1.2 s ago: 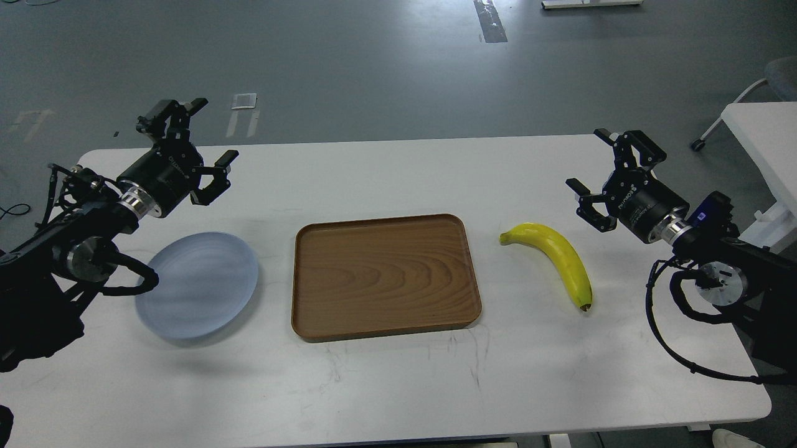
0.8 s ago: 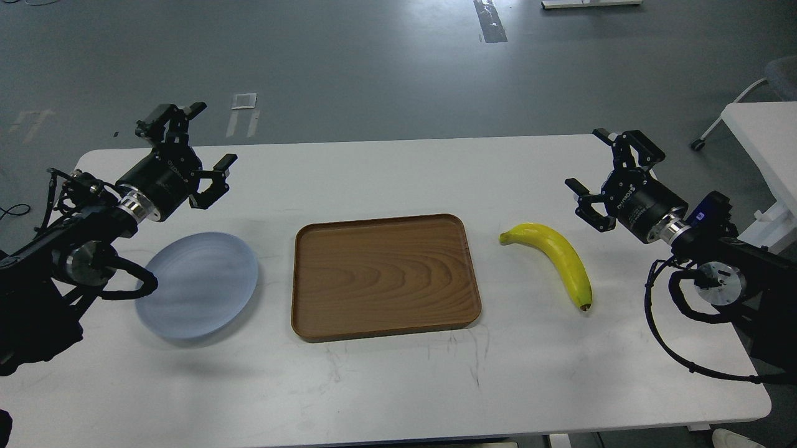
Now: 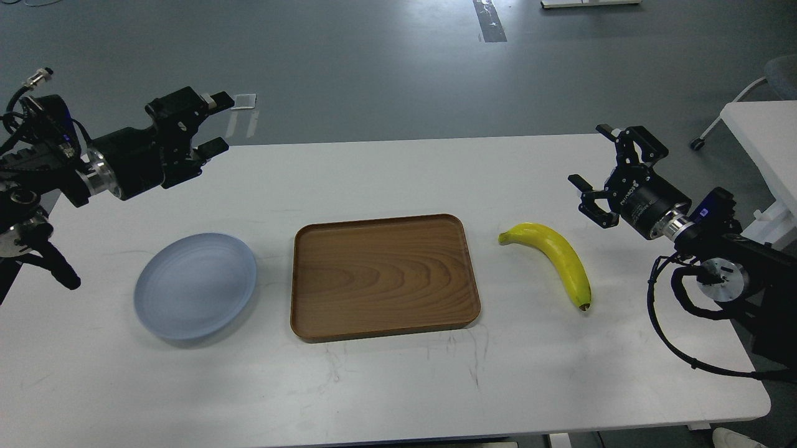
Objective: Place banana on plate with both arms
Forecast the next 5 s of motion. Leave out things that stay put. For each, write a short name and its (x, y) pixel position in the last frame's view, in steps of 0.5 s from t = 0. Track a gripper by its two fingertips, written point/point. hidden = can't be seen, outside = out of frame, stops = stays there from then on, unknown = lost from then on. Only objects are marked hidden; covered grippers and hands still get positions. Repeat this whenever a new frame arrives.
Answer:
light blue plate: (197, 285) (197, 285) (197, 285) (197, 285) (199, 284) (231, 243) (287, 219) (344, 241) (401, 264) stops
robot's left gripper: (228, 95)/(225, 136) (230, 194)/(192, 186) (173, 264)/(131, 258) (158, 280)/(127, 279) (148, 276)/(148, 276) (167, 249)/(167, 249) (264, 173)/(264, 173) (351, 215)/(351, 215) (367, 230)/(367, 230) (380, 239)/(344, 222) (392, 134)/(360, 153)
robot's right gripper: (604, 125)/(576, 171) (609, 128)/(581, 174) (606, 127)/(579, 172) (603, 129)/(576, 175) (598, 130)/(572, 176) (600, 130)/(573, 175) (600, 130)/(573, 175) (601, 132)/(575, 177) (606, 135)/(579, 179) (605, 136)/(579, 181) (620, 118)/(597, 164)

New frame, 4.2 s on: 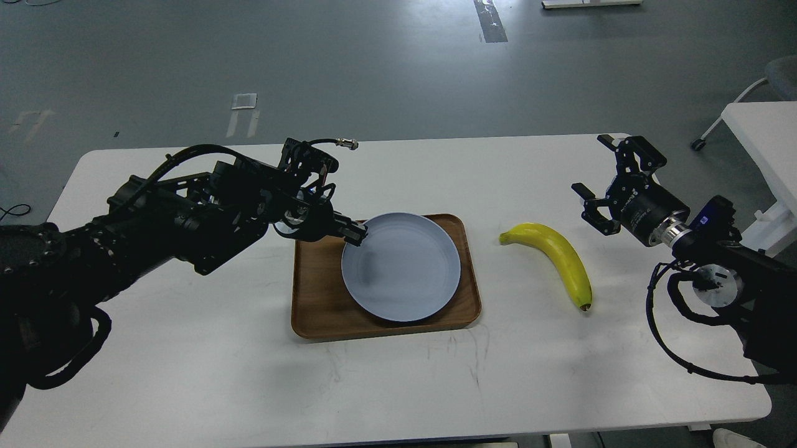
yellow banana: (557, 256) (557, 256) (557, 256) (557, 256) (557, 256) (557, 256) (557, 256) (561, 245) (549, 200) (455, 228) (410, 247)
robot's left gripper: (365, 232)/(365, 232) (390, 222)/(353, 209) (318, 32)/(319, 84) (227, 83)/(257, 131) (263, 104)/(290, 150) (259, 102)/(286, 148) (252, 101)/(279, 147) (247, 99)/(275, 146) (241, 96)/(269, 143) stops
robot's right gripper: (605, 136)/(579, 180) (606, 135)/(579, 180) (623, 112)/(600, 159) (609, 130)/(597, 177) (589, 164)/(617, 186) (561, 228)/(602, 219) (548, 267)/(584, 256) (557, 268)/(563, 266) (547, 205)/(553, 203) (433, 236)/(440, 232) (415, 262)/(423, 259)

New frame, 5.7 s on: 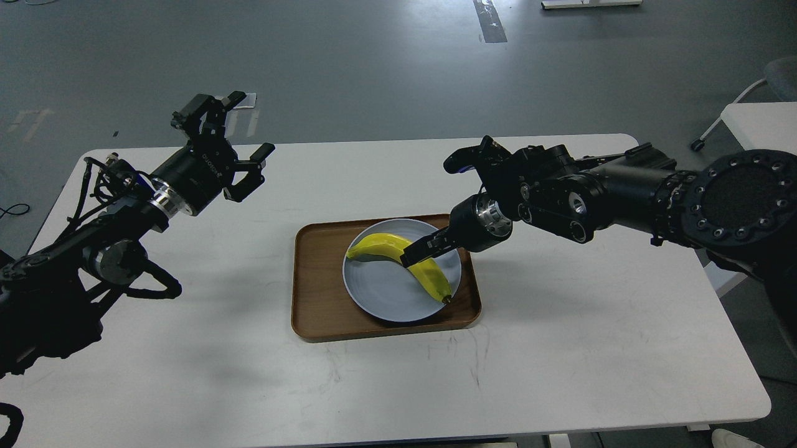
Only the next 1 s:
robot's right gripper: (404, 261)/(439, 248) (457, 140)/(488, 160) (577, 123)/(559, 169)

